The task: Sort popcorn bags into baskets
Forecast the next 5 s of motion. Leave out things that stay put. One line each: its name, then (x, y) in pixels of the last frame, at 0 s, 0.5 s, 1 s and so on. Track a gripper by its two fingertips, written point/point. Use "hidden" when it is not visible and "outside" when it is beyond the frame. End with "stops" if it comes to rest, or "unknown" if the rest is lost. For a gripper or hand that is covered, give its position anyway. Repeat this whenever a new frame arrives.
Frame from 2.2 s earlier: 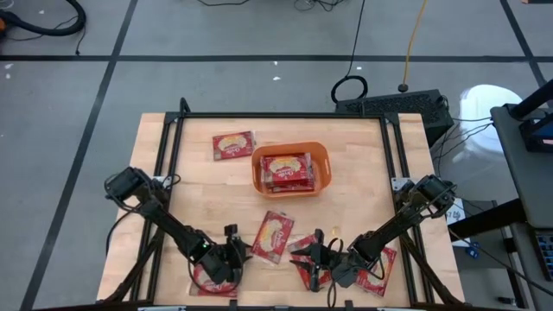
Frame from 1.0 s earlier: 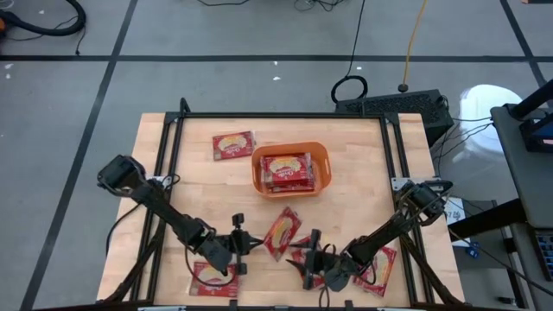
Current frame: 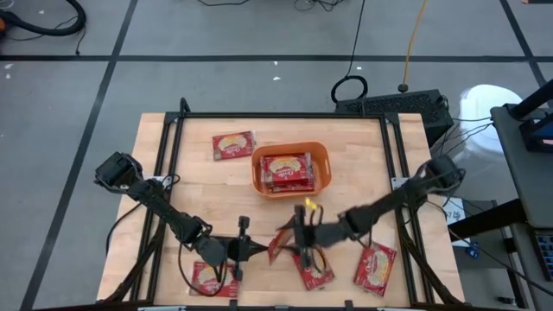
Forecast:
red popcorn bag: (282, 239) (275, 233) (276, 232) (279, 229) (282, 228) stops
robot's left gripper: (268, 249)/(268, 249) (267, 245)/(267, 246) (254, 243)/(253, 251) (259, 238)/(257, 244) (260, 239)/(260, 239) (263, 235)/(263, 235) (261, 235)/(259, 242) (265, 234)/(262, 244) (267, 236)/(264, 246) (269, 224)/(267, 234) (266, 226)/(265, 231)
robot's right gripper: (276, 247)/(275, 232) (282, 241)/(280, 228) (287, 254)/(288, 241) (277, 258)/(279, 245) (279, 261)/(280, 248) (289, 251)/(291, 238) (301, 235)/(306, 224) (304, 231)/(310, 224) (300, 233)/(305, 226) (301, 237)/(304, 231) (300, 243)/(302, 236)

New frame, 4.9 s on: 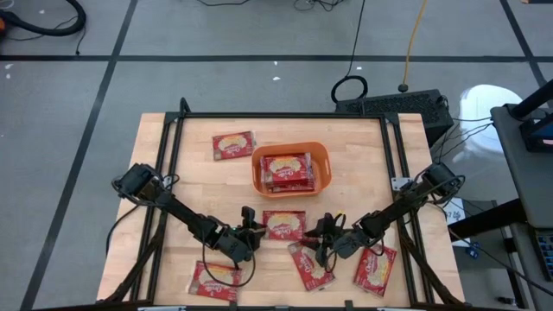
red popcorn bag: (283, 225) (286, 228) (291, 235) (292, 235) (291, 233) (291, 234) (288, 234) (282, 232) stops
robot's left gripper: (266, 226)/(266, 232) (266, 228)/(266, 231) (268, 238)/(267, 241) (269, 236)/(268, 239) (269, 235)/(268, 238) (269, 235)/(268, 238) (263, 233)/(263, 236) (262, 235)/(261, 248) (276, 231)/(276, 243) (274, 226)/(274, 231) (274, 231)/(274, 233)
robot's right gripper: (299, 242)/(302, 235) (300, 252)/(299, 242) (310, 268)/(308, 258) (312, 256)/(310, 248) (315, 256)/(312, 250) (314, 247)/(311, 243) (303, 254)/(303, 254) (293, 247)/(293, 247) (287, 241)/(287, 241) (287, 240)/(287, 240) (290, 235)/(292, 230)

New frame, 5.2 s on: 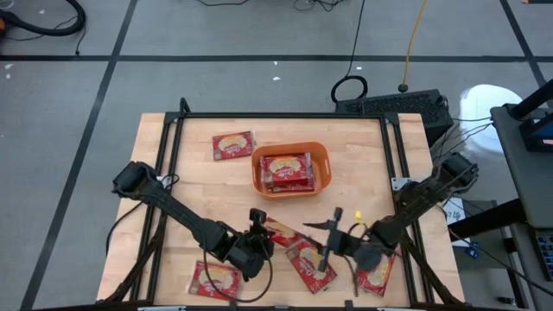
red popcorn bag: (281, 233) (289, 202) (291, 183) (289, 170) (285, 168) stops
robot's left gripper: (274, 232)/(274, 233) (283, 201)/(283, 203) (290, 159)/(291, 162) (290, 168)/(290, 170) (286, 164)/(287, 165) (281, 161)/(281, 163) (282, 161)/(283, 171) (282, 163)/(286, 177) (251, 210)/(253, 226) (236, 238)/(237, 254) (244, 243)/(246, 259)
robot's right gripper: (299, 233)/(302, 224) (321, 229)/(326, 220) (322, 230)/(326, 221) (322, 239)/(326, 229) (324, 241)/(327, 231) (324, 241)/(327, 231) (324, 241)/(327, 231) (323, 241)/(327, 231) (321, 248)/(324, 238) (309, 273)/(310, 261) (307, 304)/(307, 292)

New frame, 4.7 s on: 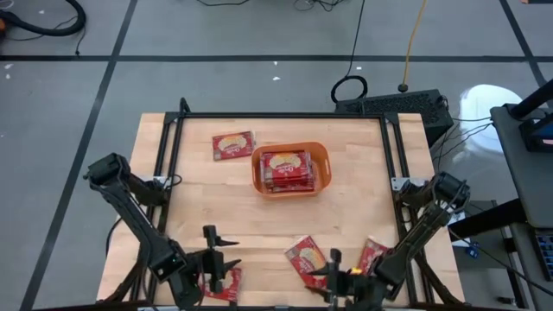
red popcorn bag: (309, 265) (309, 265) (309, 261) (309, 257) (309, 253) (308, 249) (308, 245) (309, 240) (307, 238) stops
robot's left gripper: (239, 243)/(241, 260) (246, 243)/(248, 260) (250, 243)/(251, 260) (251, 243)/(252, 260) (253, 239)/(255, 256) (253, 239)/(255, 256) (253, 239)/(255, 256) (253, 239)/(255, 256) (255, 238)/(257, 254) (279, 243)/(279, 258) (296, 242)/(294, 254)
robot's right gripper: (305, 286)/(307, 274) (309, 309)/(309, 298) (314, 297)/(312, 288) (313, 283)/(312, 279) (308, 283)/(308, 281) (306, 282)/(304, 273) (307, 277)/(306, 272) (313, 268)/(313, 262) (316, 261)/(316, 261) (309, 271)/(309, 271) (306, 269)/(306, 269)

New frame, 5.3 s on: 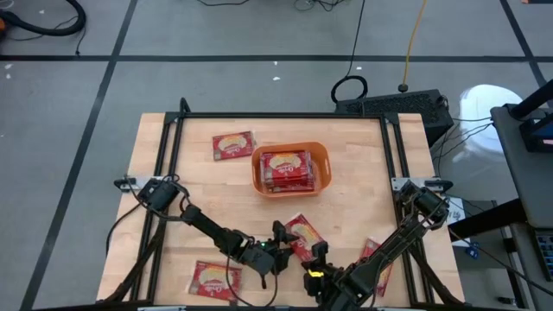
red popcorn bag: (303, 239) (293, 240) (284, 240) (263, 234) (257, 232) (257, 234) (257, 238) (259, 246) (257, 247) (256, 242) (254, 236)
robot's left gripper: (299, 238)/(297, 248) (295, 246)/(295, 247) (283, 245)/(282, 246) (258, 236)/(258, 238) (251, 231)/(251, 234) (253, 232)/(254, 234) (255, 238)/(255, 247) (243, 238)/(245, 252) (243, 238)/(243, 252) (245, 240)/(245, 241) (248, 235)/(248, 236)
robot's right gripper: (302, 263)/(302, 263) (300, 265)/(300, 264) (286, 274)/(289, 261) (268, 252)/(271, 238) (258, 242)/(259, 229) (258, 231)/(258, 227) (261, 237)/(261, 237) (266, 248)/(266, 247) (263, 249)/(263, 248) (266, 250)/(266, 241) (254, 243)/(255, 229)

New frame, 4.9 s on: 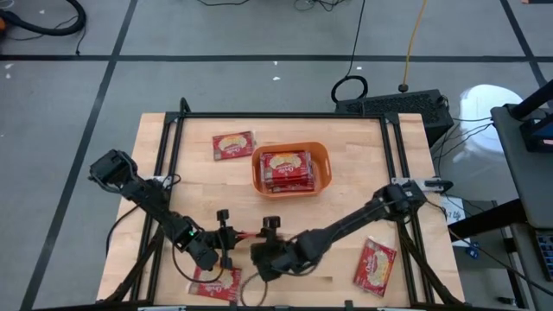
red popcorn bag: (254, 236) (254, 235) (264, 238) (274, 237) (276, 210) (277, 183) (279, 165) (281, 166) (285, 167) stops
robot's left gripper: (247, 236)/(247, 237) (247, 235)/(247, 236) (250, 234)/(251, 243) (248, 233)/(250, 251) stops
robot's right gripper: (256, 248)/(256, 234) (261, 233)/(261, 225) (263, 231)/(263, 230) (277, 240)/(277, 239) (286, 225)/(286, 223) (286, 179)/(286, 178) (278, 168)/(278, 167) (285, 164)/(285, 163) (288, 164)/(288, 163) (287, 164)/(288, 159) (284, 170)/(285, 163)

